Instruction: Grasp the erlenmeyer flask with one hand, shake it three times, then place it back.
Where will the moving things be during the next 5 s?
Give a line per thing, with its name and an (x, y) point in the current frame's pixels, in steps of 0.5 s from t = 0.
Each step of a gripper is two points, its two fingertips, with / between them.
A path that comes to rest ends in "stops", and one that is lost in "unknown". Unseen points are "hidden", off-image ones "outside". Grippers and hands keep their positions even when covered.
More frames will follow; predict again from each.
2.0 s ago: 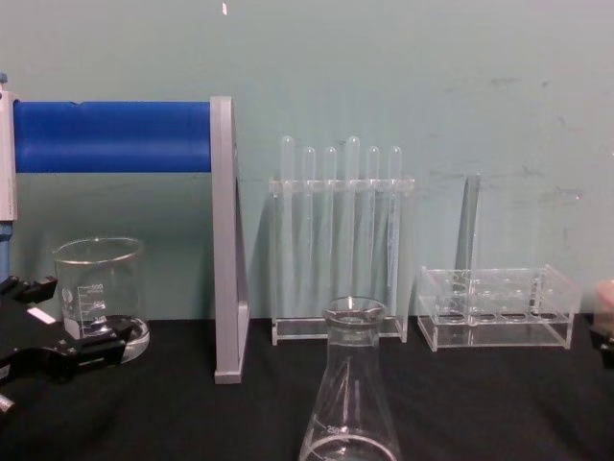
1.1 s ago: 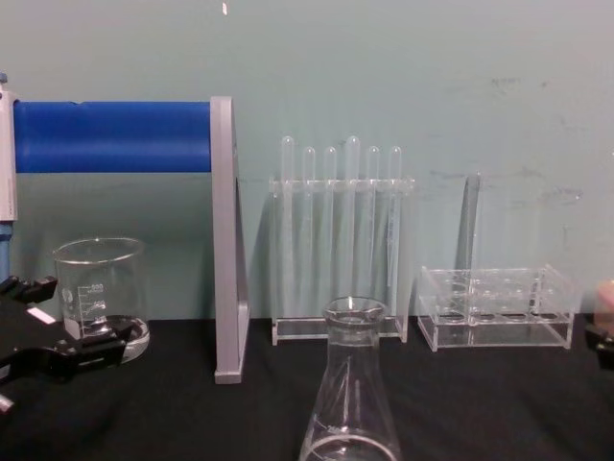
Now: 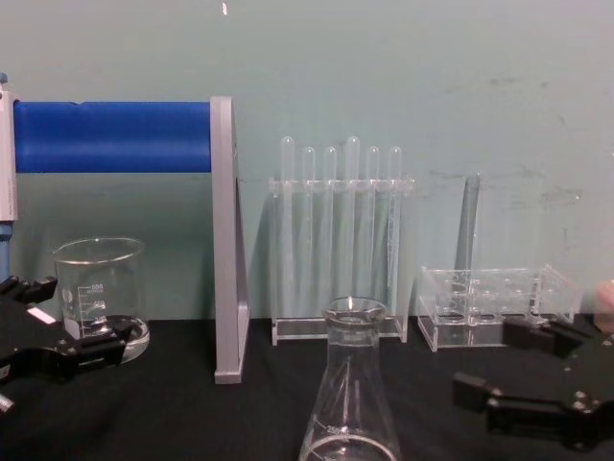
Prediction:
glass erlenmeyer flask: (351, 415) (351, 415) (351, 415) (351, 415) (351, 415) (351, 415) (351, 415) (351, 415) (352, 414) (357, 374) (389, 296)
robot's right gripper: (457, 383)/(504, 327) (382, 396)/(430, 341) (345, 379)/(394, 332) (319, 363)/(368, 318) (318, 357)/(368, 314) (315, 360)/(366, 316) (316, 359)/(366, 316) (325, 349)/(355, 323) (330, 345)/(352, 326) (342, 302)/(367, 290) (377, 206)/(409, 199)

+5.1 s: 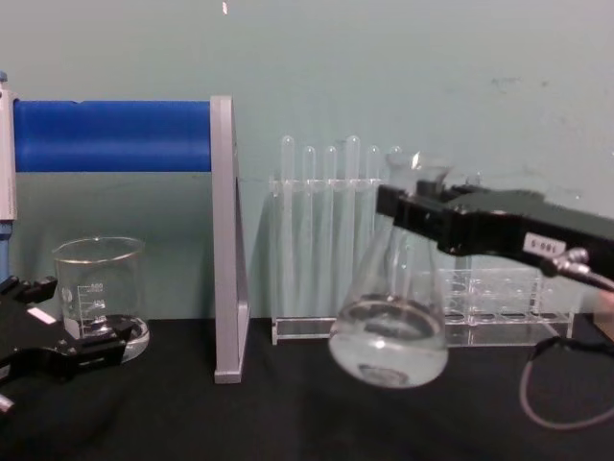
glass erlenmeyer flask: (396, 279) (447, 265) (399, 282) (307, 319) (370, 302) (525, 269) (532, 276) (432, 293) (344, 311) (419, 281) (396, 287)
robot's right gripper: (389, 193)/(422, 186) (454, 179)/(490, 173) (396, 190)/(431, 181) (253, 248)/(288, 232) (338, 210)/(372, 200) (527, 190)/(564, 183) (575, 194)/(612, 187) (398, 211)/(432, 200) (301, 229)/(336, 216) (459, 192)/(494, 184) (612, 190)/outside

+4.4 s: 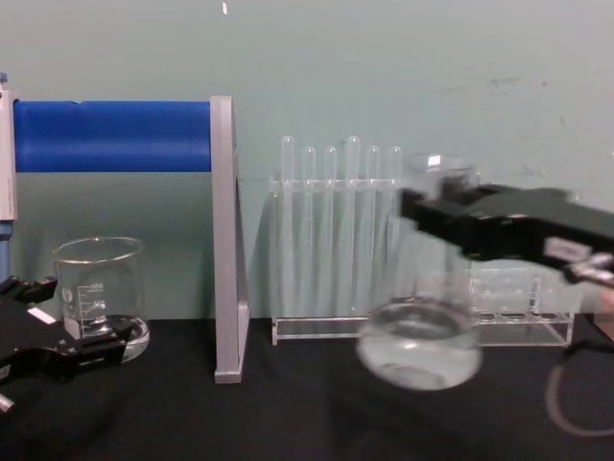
glass erlenmeyer flask: (424, 279) (401, 286) (378, 292) (355, 298) (333, 284) (511, 259) (605, 259) (478, 273) (376, 289) (372, 299) (380, 318)
robot's right gripper: (408, 198)/(442, 189) (599, 191)/outside (539, 194)/(576, 186) (341, 210)/(376, 198) (315, 199)/(349, 188) (507, 182)/(542, 177) (599, 184)/outside (456, 194)/(490, 187) (349, 208)/(381, 198) (359, 207)/(391, 196) (363, 226)/(394, 214)

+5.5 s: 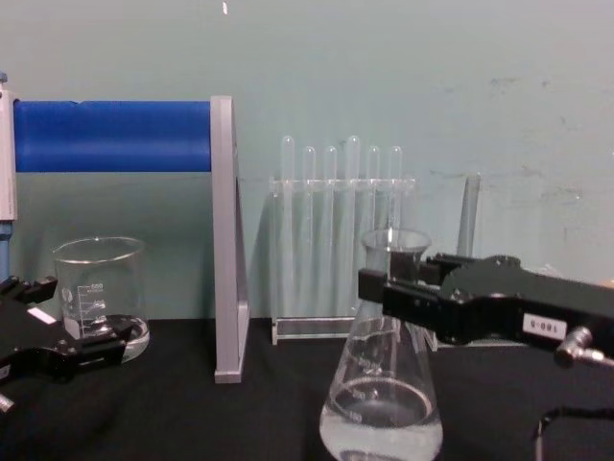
glass erlenmeyer flask: (385, 357) (380, 383) (373, 399) (371, 405) (368, 411) (366, 418) (365, 419) (364, 419) (366, 420) stops
robot's right gripper: (366, 276)/(393, 261) (358, 308)/(384, 290) (351, 326)/(375, 307) (345, 339)/(368, 319) (342, 346)/(365, 326) (340, 349)/(363, 329) (340, 352)/(363, 332) (340, 353)/(363, 333) (340, 353)/(363, 333) (329, 365)/(374, 324) (327, 367)/(377, 322)

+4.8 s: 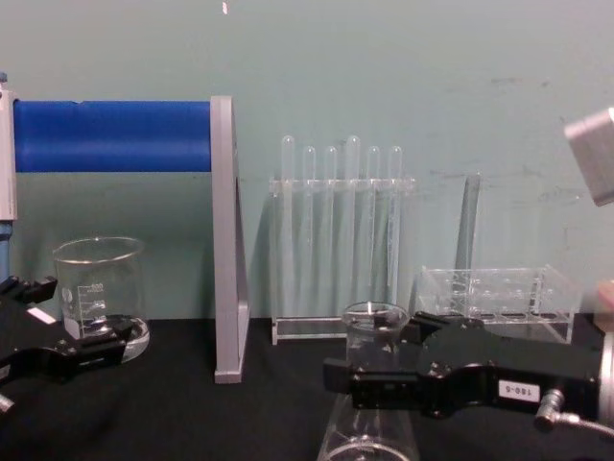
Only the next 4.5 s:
robot's right gripper: (327, 368)/(377, 322) (327, 367)/(377, 322) (331, 378)/(380, 329) (404, 405)/(451, 352) (500, 312)/(563, 283) (501, 281)/(575, 268) (490, 322)/(562, 309) stops

